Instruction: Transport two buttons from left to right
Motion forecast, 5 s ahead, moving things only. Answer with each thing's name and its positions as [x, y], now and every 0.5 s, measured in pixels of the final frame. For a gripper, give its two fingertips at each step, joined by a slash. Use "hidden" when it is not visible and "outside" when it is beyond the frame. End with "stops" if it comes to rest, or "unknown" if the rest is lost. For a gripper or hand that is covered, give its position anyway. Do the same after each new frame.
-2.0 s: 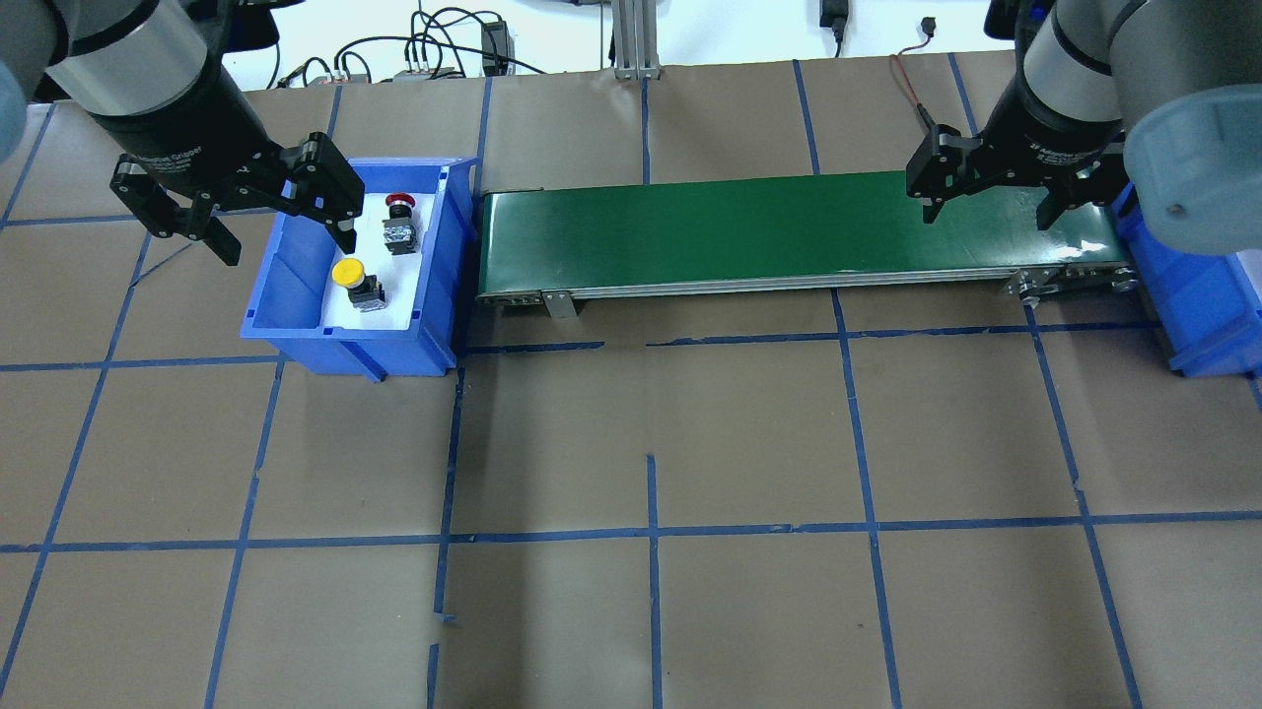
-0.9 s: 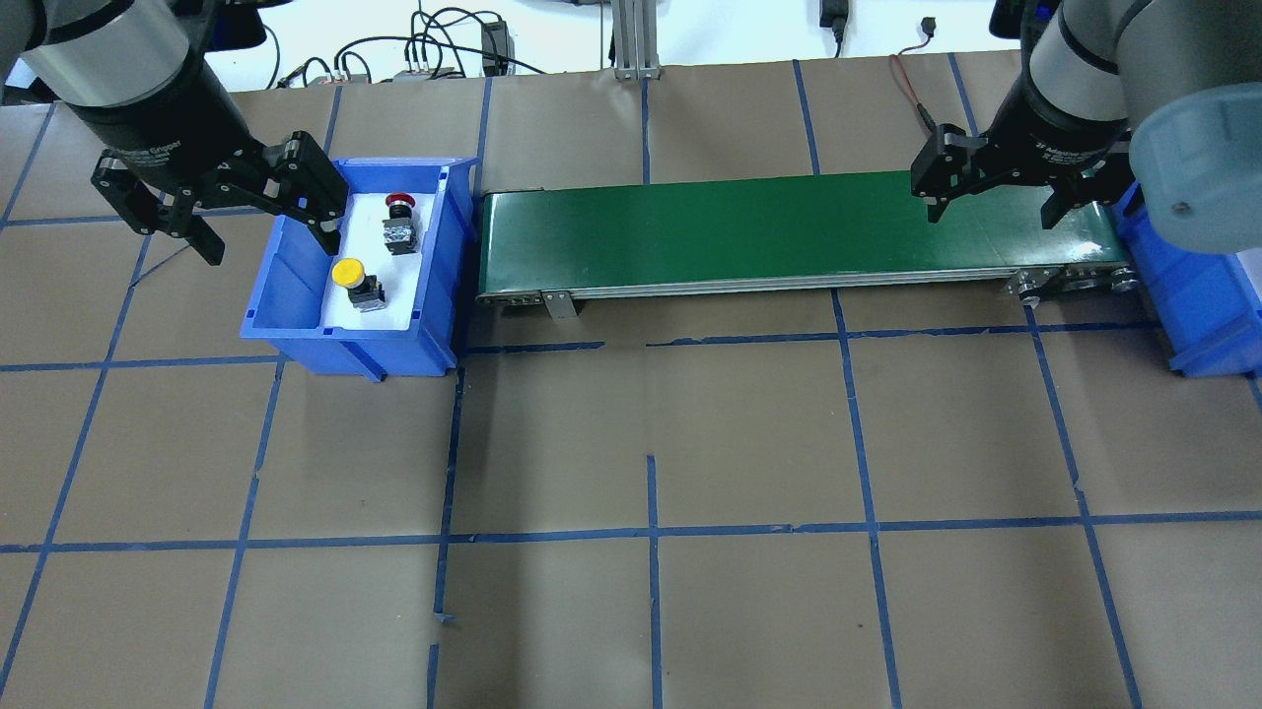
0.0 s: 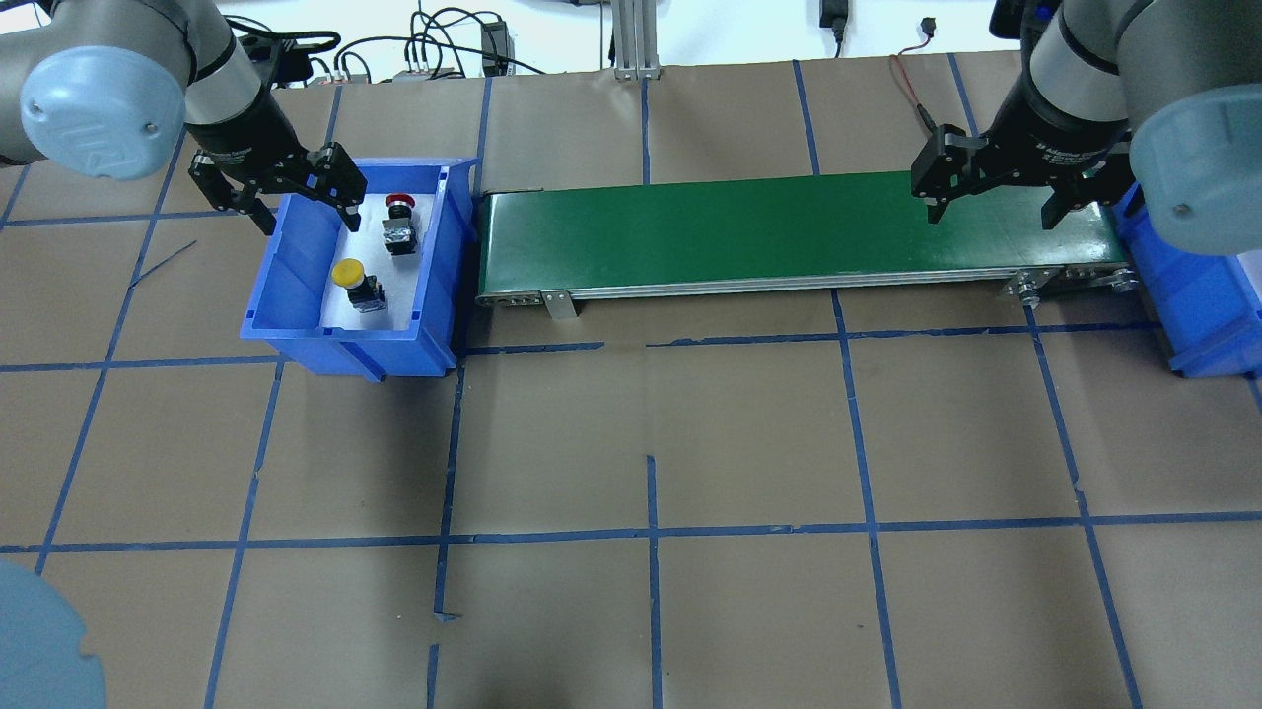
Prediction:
yellow push button: [359, 284] [359, 284] [359, 284] [352, 269] [346, 254] [389, 218] [448, 202] [492, 219] [509, 229] [519, 226] [532, 226]
robot's left gripper: [276, 229]/[354, 225] [307, 255]/[378, 250] [321, 271]/[389, 267] [331, 274]/[382, 271] [332, 253]/[364, 251] [357, 196]/[392, 192] [438, 190]/[473, 185] [472, 210]/[505, 206] [491, 220]/[522, 215] [500, 218]/[532, 213] [482, 204]/[540, 192]
robot's right gripper: [936, 214]/[1041, 220] [937, 214]/[1041, 220] [937, 213]/[1042, 218] [937, 212]/[1042, 217] [933, 210]/[1038, 216] [930, 208]/[1034, 214] [930, 207]/[1034, 213] [933, 206]/[1037, 212] [919, 215]/[1023, 223] [903, 213]/[1004, 224] [904, 213]/[1005, 224]

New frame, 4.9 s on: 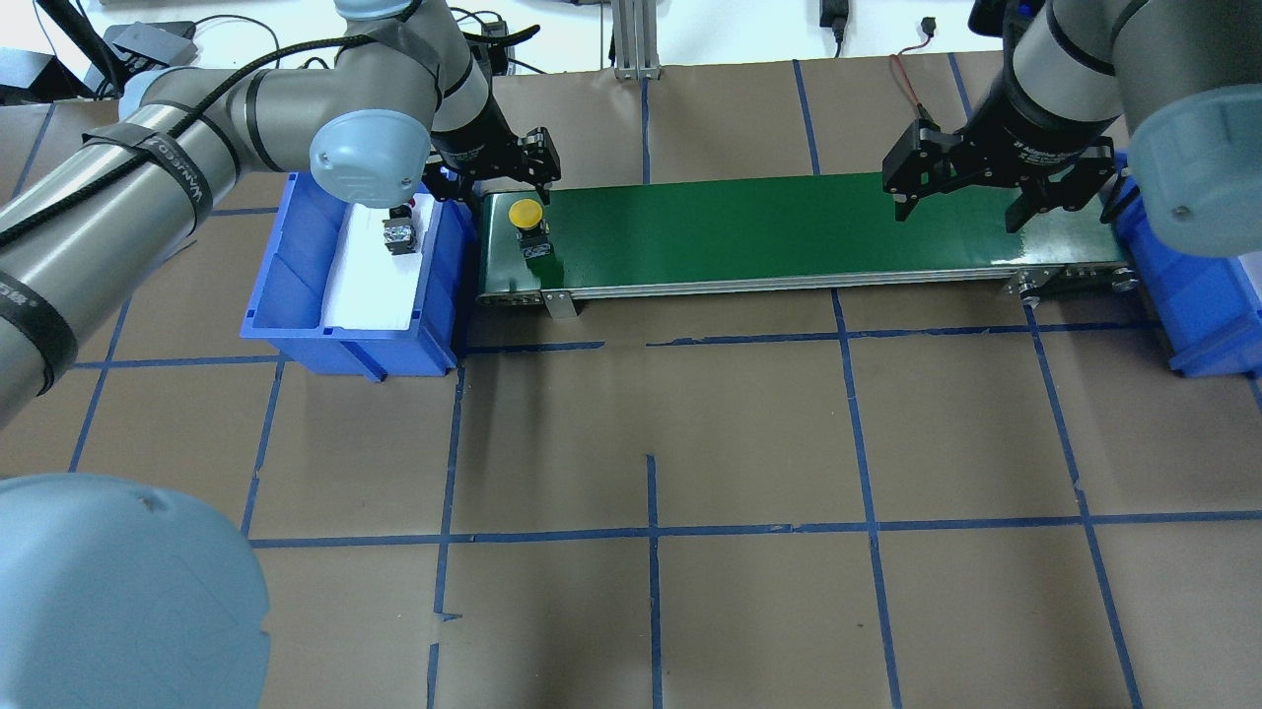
yellow push button: [530, 226] [542, 226] [554, 225] [564, 225] [575, 225] [586, 224] [598, 223] [610, 223] [621, 223] [633, 221] [645, 221]
red push button: [400, 225] [400, 225] [400, 225] [400, 225] [400, 225] [400, 225] [400, 225] [400, 225] [400, 225] [395, 217] [368, 201]
robot's left gripper: [483, 208]/[541, 197] [446, 168]/[520, 156] [387, 169]/[460, 156] [337, 182]/[406, 173] [337, 187]/[401, 180] [354, 191]/[415, 183] [362, 192]/[418, 184] [369, 199]/[422, 190] [374, 204]/[425, 194] [387, 200]/[413, 195] [358, 172]/[387, 166]

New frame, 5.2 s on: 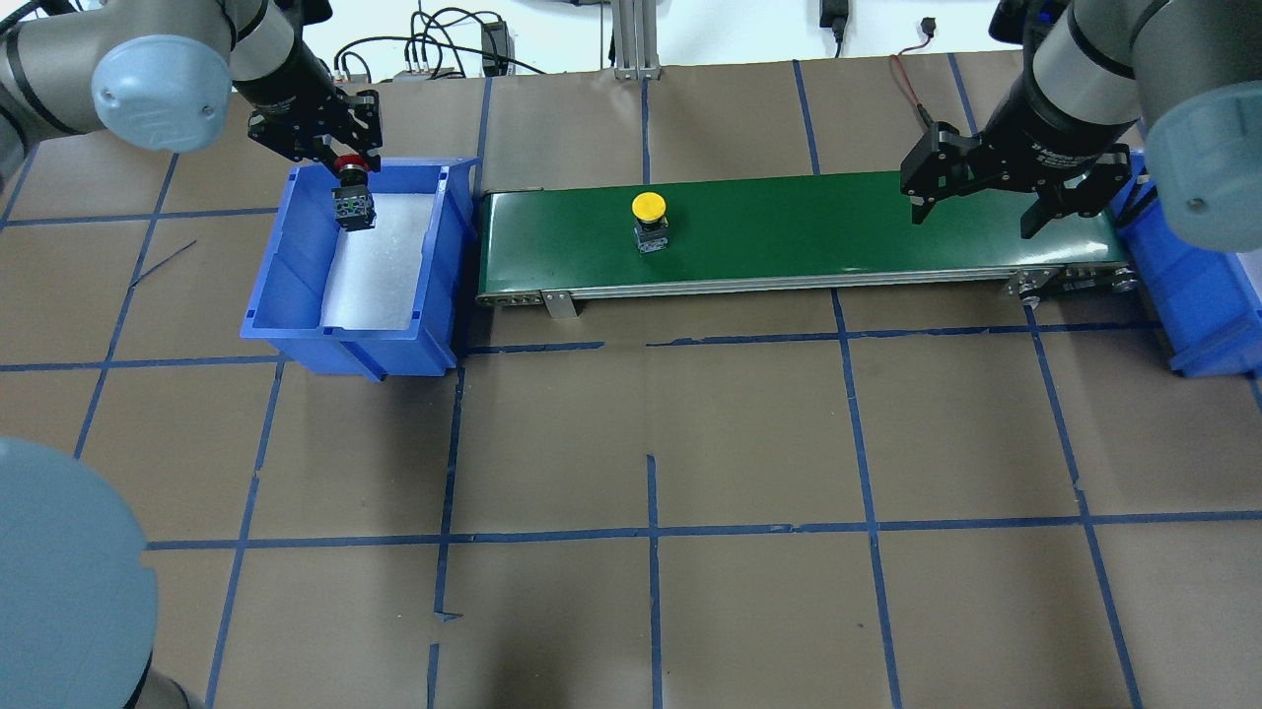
yellow push button: [651, 221] [662, 221] [673, 219] [683, 219] [695, 219] [707, 219] [717, 219] [727, 218] [738, 217] [749, 217] [760, 216]
red push button: [353, 193] [439, 190] [507, 195] [535, 205] [550, 218] [558, 216] [565, 190] [561, 202] [555, 218] [562, 209] [574, 206]
robot's left gripper: [344, 169]/[376, 163] [423, 157]/[458, 153] [500, 160]/[534, 157] [522, 163]/[555, 161] [538, 176]/[570, 175] [543, 170]/[575, 171] [554, 141]/[585, 143] [554, 156]/[584, 159] [544, 175]/[574, 179] [540, 175]/[577, 179] [523, 170]/[581, 175]

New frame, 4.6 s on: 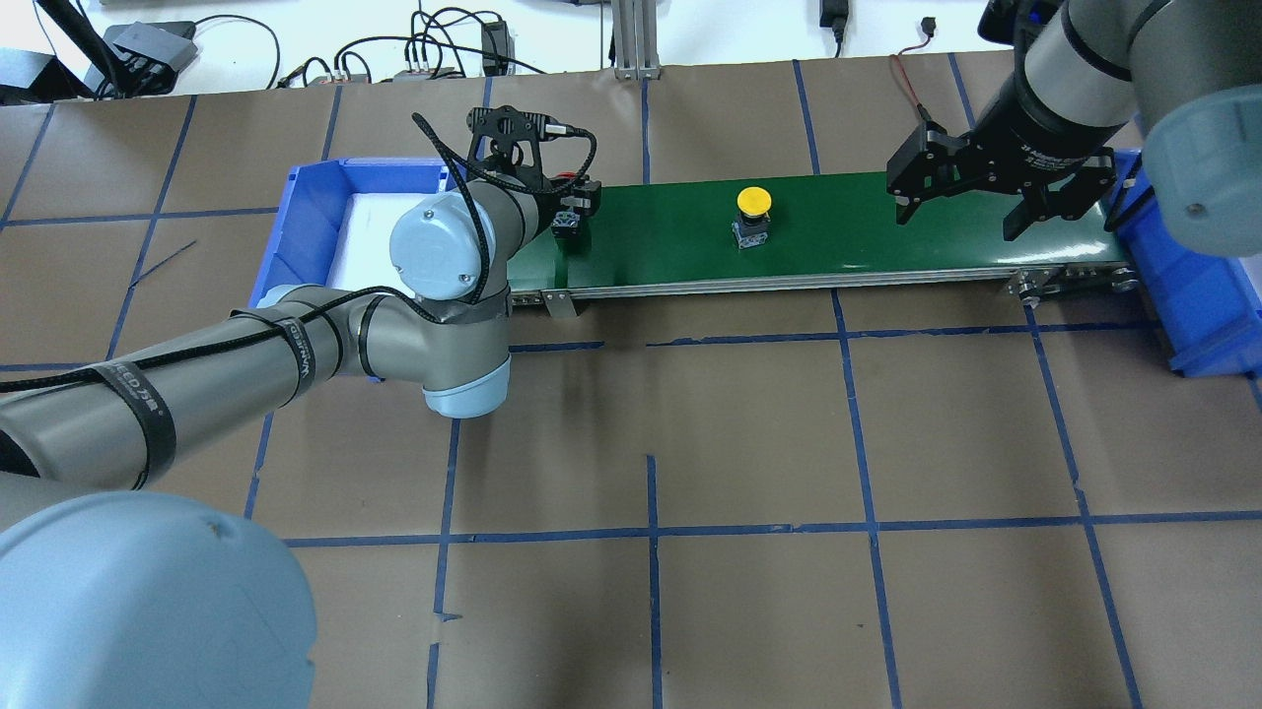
yellow push button: [753, 217] [763, 216] [774, 215] [786, 215] [796, 215] [806, 215] [816, 213] [826, 213] [842, 212] [876, 205] [988, 185]
red push button: [566, 207] [577, 206] [588, 205] [598, 205] [609, 203] [619, 203] [628, 201] [638, 201] [647, 201] [657, 201] [666, 200]
robot's left gripper: [533, 174]/[582, 179] [517, 171]/[578, 176] [465, 199]/[539, 206] [355, 242]/[451, 248] [303, 258]/[407, 263] [303, 264]/[410, 263] [293, 262]/[400, 260] [294, 259]/[400, 254] [291, 254]/[397, 249] [251, 250]/[358, 243] [239, 249]/[347, 241]
robot's right gripper: [904, 217]/[1002, 232] [896, 226]/[993, 238] [867, 189]/[962, 192] [845, 170]/[932, 171] [821, 172]/[903, 172] [807, 199]/[885, 201] [800, 204]/[876, 206] [800, 206]/[874, 206] [808, 204]/[879, 202] [870, 201]/[902, 198] [974, 173]/[1011, 170]

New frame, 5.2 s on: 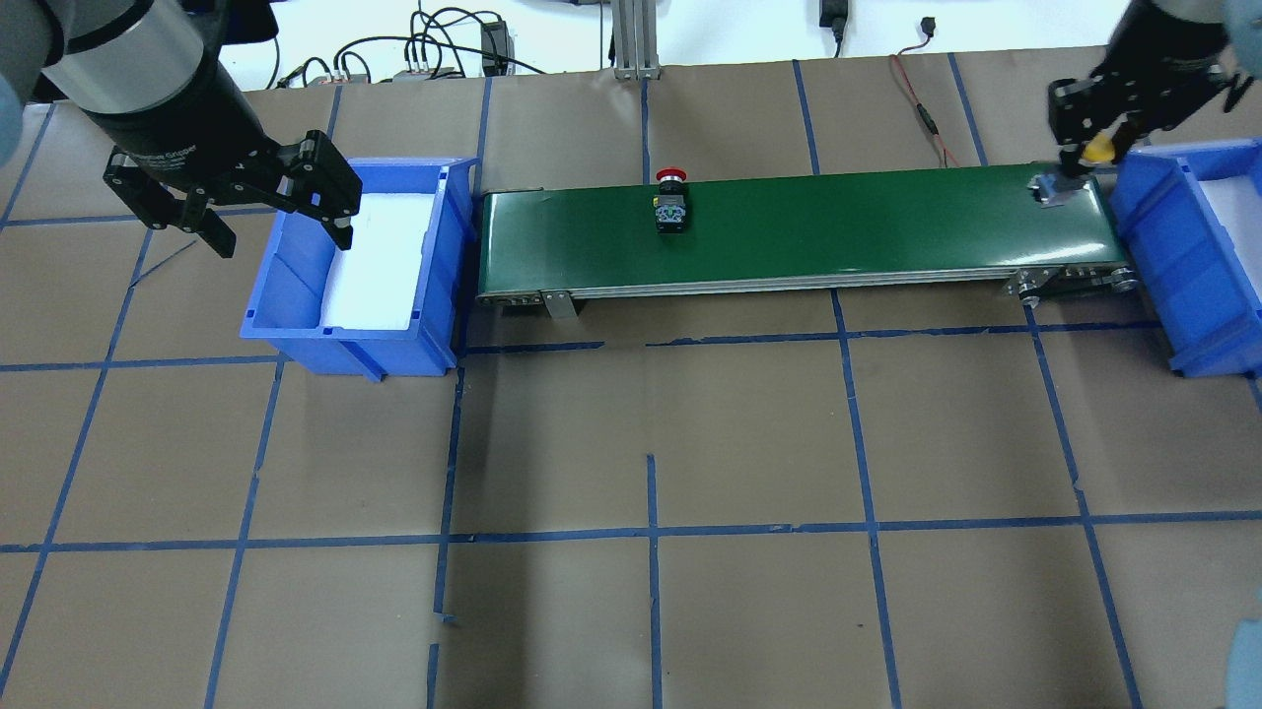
yellow push button: [1071, 173] [1232, 197] hidden hidden hidden [1260, 265] stops
red push button: [670, 199] [679, 199] [690, 199] [699, 199] [708, 198] [717, 197] [727, 197] [734, 197] [744, 197] [753, 195] [763, 195]
robot's right gripper: [1076, 162]/[1117, 157] outside outside outside outside outside outside outside [1251, 202]/outside outside [1086, 86]/[1181, 60]

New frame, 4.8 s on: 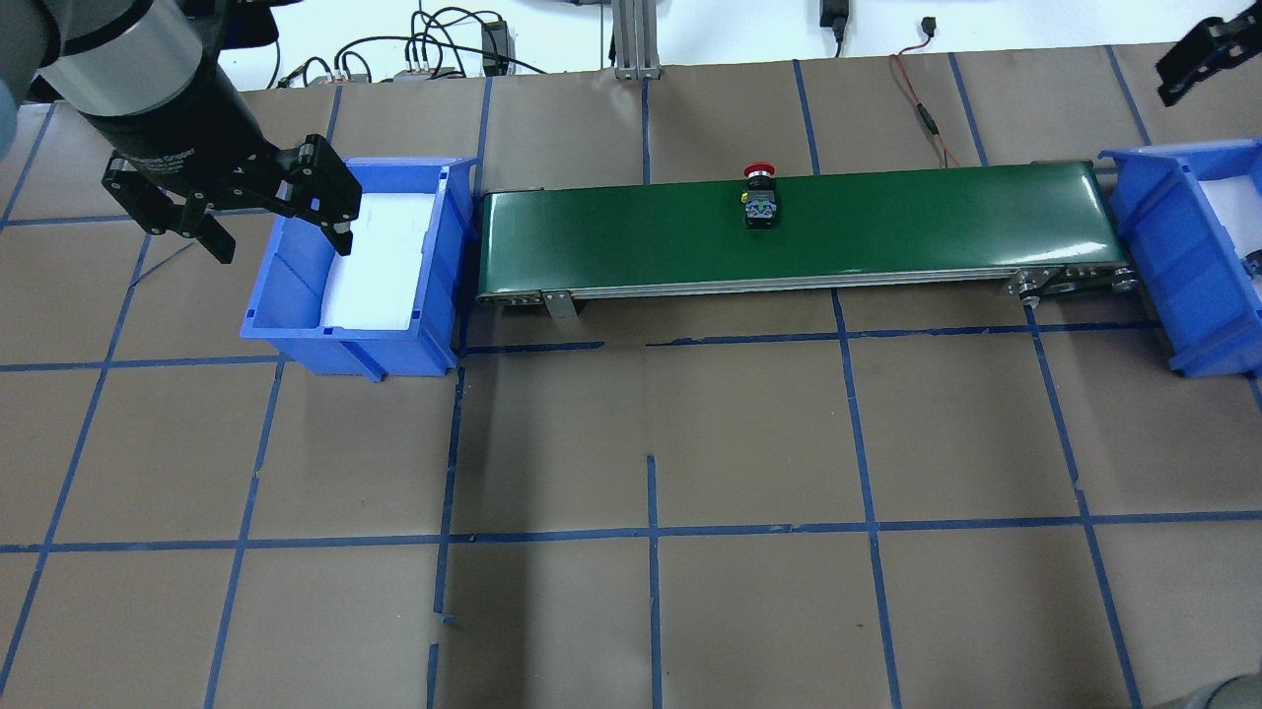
red push button: [759, 195] [769, 195] [779, 194] [790, 193] [802, 193] [812, 193] [824, 192] [863, 179] [1060, 161] [1228, 155] hidden
robot's right gripper: [1175, 96]/outside [978, 96]/[1070, 81] [878, 139]/[964, 137] [819, 174]/[897, 177] [798, 188]/[872, 192] [788, 192]/[858, 196] [788, 196]/[850, 199] [834, 190]/[867, 191] [1009, 159]/[1048, 158] [1240, 177]/outside outside

